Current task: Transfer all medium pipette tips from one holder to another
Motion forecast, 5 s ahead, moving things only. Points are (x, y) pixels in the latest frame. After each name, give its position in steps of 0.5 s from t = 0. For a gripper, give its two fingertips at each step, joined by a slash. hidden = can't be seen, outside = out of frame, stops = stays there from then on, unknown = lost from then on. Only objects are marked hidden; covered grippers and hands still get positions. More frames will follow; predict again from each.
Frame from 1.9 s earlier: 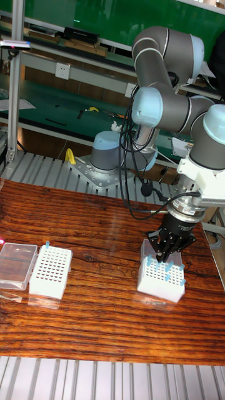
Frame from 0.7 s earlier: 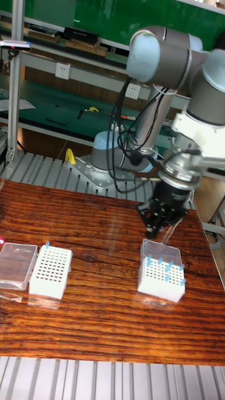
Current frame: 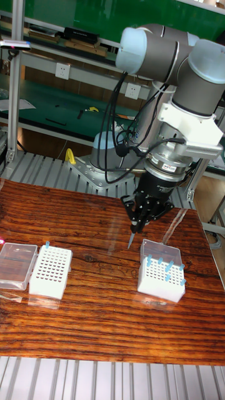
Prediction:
blue pipette tip: (131, 240) (111, 240) (91, 241) (74, 240) (61, 240) (61, 241) (62, 241) (61, 242) (61, 242) stops
black two-finger gripper: (133, 232)/(139, 232) (112, 233)/(118, 233) (92, 234)/(97, 234) (75, 233)/(80, 234) (61, 233)/(67, 234) (61, 235)/(67, 235) (62, 236)/(67, 236) (61, 236)/(67, 236) (61, 237)/(66, 237) stops

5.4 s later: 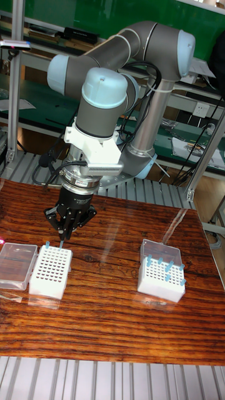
blue pipette tip: (62, 245) (60, 246) (59, 248) stops
black two-finger gripper: (62, 239)/(67, 239) (61, 239)/(67, 239) (60, 239)/(67, 239) (64, 240)/(71, 240) (74, 243)/(83, 243) (85, 246)/(94, 247) (94, 249)/(103, 249) (106, 252)/(115, 252) (119, 255)/(127, 255) (138, 261)/(146, 262) (160, 270)/(170, 271)

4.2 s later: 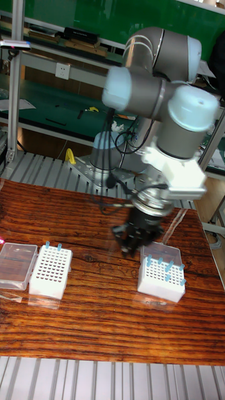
blue pipette tip: (167, 279) (167, 279) (167, 279) (167, 279) (167, 279) (167, 279) (167, 279) (167, 279) (168, 279) (170, 276) (172, 273)
black two-finger gripper: (124, 256)/(132, 256) (147, 265)/(156, 266) (169, 274)/(179, 275) (168, 277)/(178, 278) (165, 278)/(175, 278) (164, 278)/(174, 279) (165, 279)/(173, 280) (166, 279)/(173, 280) (167, 278)/(172, 279) (170, 274)/(175, 275) (172, 270)/(178, 271)

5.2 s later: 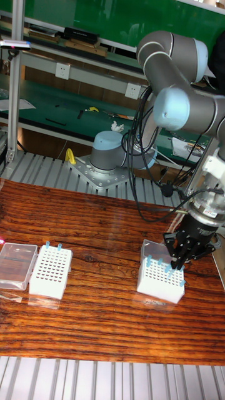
blue pipette tip: (172, 272) (150, 262) (127, 252) (109, 244) (97, 239) (94, 237) (78, 239) (62, 241) (46, 243) (46, 245) (47, 248)
black two-finger gripper: (173, 268)/(179, 269) (151, 257)/(156, 258) (128, 246)/(133, 247) (110, 238)/(115, 238) (98, 233)/(103, 233) (95, 232)/(100, 232) (78, 234)/(84, 234) (62, 236)/(67, 236) (45, 238)/(51, 238) (46, 240)/(52, 240) (46, 242)/(52, 241)

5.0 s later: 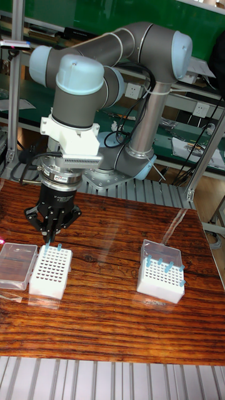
blue pipette tip: (47, 248) (47, 248) (47, 248) (46, 250) (45, 254) stops
black two-finger gripper: (46, 242)/(52, 241) (46, 242)/(52, 241) (46, 242)/(52, 241) (46, 242)/(52, 241) (46, 242)/(53, 241) (56, 242)/(63, 242) (71, 243)/(79, 243) (96, 245)/(103, 245) (120, 246)/(126, 248) (134, 249)/(140, 250) (142, 253)/(149, 254)

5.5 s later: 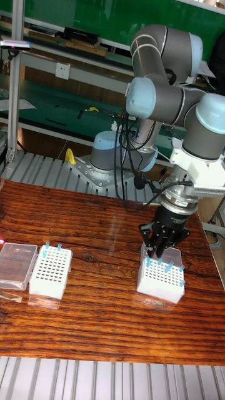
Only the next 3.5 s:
black two-finger gripper: (150, 257)/(159, 257) (147, 261)/(157, 261) (145, 265)/(156, 265) (145, 266)/(156, 266) (145, 267)/(155, 268) (145, 267)/(154, 268) (145, 266)/(153, 267) (147, 266)/(153, 267)

